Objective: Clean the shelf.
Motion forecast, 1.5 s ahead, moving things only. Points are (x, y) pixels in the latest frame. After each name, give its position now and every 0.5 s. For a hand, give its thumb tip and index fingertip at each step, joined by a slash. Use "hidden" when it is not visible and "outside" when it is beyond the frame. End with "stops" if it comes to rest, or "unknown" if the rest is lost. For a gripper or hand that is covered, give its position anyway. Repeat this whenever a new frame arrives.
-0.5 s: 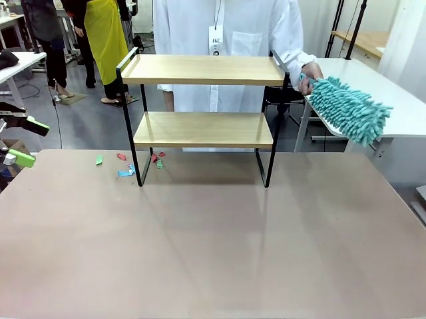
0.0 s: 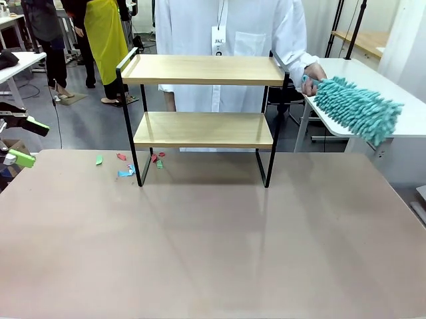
teal microfiber duster: (356, 110) (291, 128) hidden hidden
human hand on the left: (180, 131)/(176, 143) (174, 133)/(171, 145) (171, 134)/(169, 146) (170, 136)/(167, 148)
human hand on the right: (321, 81)/(319, 92) (272, 109)/(271, 119) outside outside

